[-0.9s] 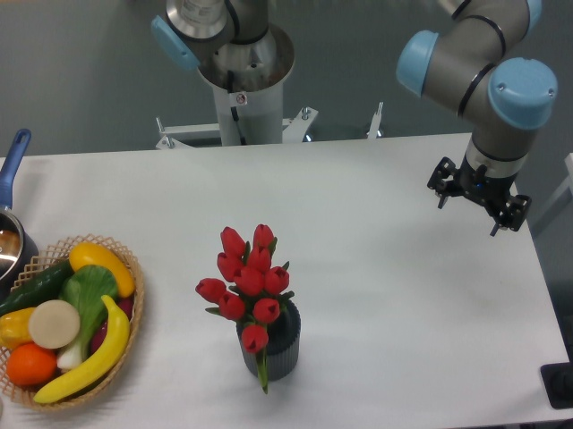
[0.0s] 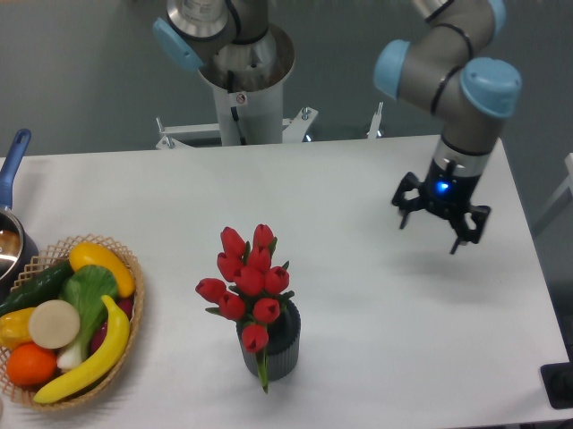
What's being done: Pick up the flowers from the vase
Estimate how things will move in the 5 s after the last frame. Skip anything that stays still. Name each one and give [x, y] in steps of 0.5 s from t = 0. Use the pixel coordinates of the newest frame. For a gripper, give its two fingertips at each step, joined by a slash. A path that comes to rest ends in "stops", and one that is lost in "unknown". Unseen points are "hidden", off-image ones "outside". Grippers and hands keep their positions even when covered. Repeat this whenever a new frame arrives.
red tulip bouquet: [250, 293] [250, 293] [250, 293] [250, 293] [250, 293] [249, 294] [241, 297] [241, 303] [247, 301] [262, 289] [281, 269]
dark ribbed vase: [269, 340] [269, 340] [269, 340] [269, 340] [269, 340] [269, 340] [268, 338] [256, 321] [248, 312] [254, 308] [262, 303]
gripper: [454, 249]/[407, 226] [406, 268]/[355, 244] [347, 281]/[301, 247] [318, 288]/[274, 251] [303, 290]/[261, 251] [289, 314]/[248, 271] [265, 313]/[241, 286] [258, 303]/[251, 295] [262, 295]/[256, 288] [272, 285]/[265, 278] [290, 268]/[282, 260]

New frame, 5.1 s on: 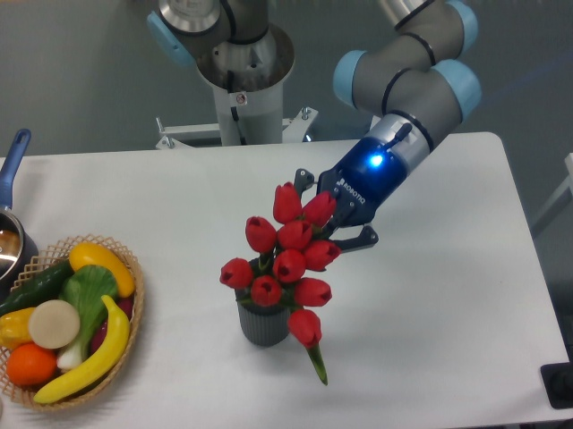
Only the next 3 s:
red tulip bouquet: [285, 264] [294, 232] [324, 203] [390, 183] [463, 201] [474, 237] [468, 246]
gripper: [291, 263]/[283, 255] [291, 236]/[282, 229] [308, 204]/[299, 196] [354, 185]/[345, 176] [454, 205]/[444, 199] [477, 236]/[473, 235] [462, 212]/[461, 211]

